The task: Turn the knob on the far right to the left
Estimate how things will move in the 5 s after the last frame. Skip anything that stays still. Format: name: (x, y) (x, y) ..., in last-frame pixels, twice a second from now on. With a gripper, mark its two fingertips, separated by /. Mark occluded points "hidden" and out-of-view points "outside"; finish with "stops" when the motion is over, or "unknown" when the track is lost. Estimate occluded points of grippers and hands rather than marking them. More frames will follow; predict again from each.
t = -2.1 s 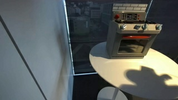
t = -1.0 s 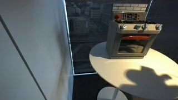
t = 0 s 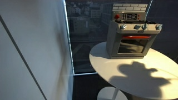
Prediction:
black robot gripper: outside outside (170, 28)/(177, 29) (167, 27)/(176, 28) (164, 26)/(175, 28) (161, 26)/(173, 28) (159, 25)/(170, 28) (157, 23)/(168, 27) (158, 22)/(168, 27) (158, 21)/(168, 27) (159, 21)/(168, 27)

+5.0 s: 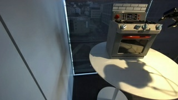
black robot gripper: (159, 21)/(168, 27) (159, 20)/(168, 26) (158, 20)/(167, 26) (157, 19)/(166, 26) (156, 19)/(164, 26) (156, 19)/(163, 26) (155, 20)/(162, 27) (155, 21)/(160, 27) (156, 23)/(160, 27) (157, 25)/(159, 27) (158, 26)/(159, 27)

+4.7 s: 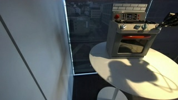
black robot gripper: (158, 26)/(159, 27) (158, 26)/(159, 27) (158, 26)/(159, 27) (158, 26)/(159, 27) (158, 26)/(160, 27) (158, 26)/(161, 27) (160, 27)/(164, 28) (164, 29)/(172, 30) (170, 29)/(177, 30) (176, 28)/(177, 29) outside

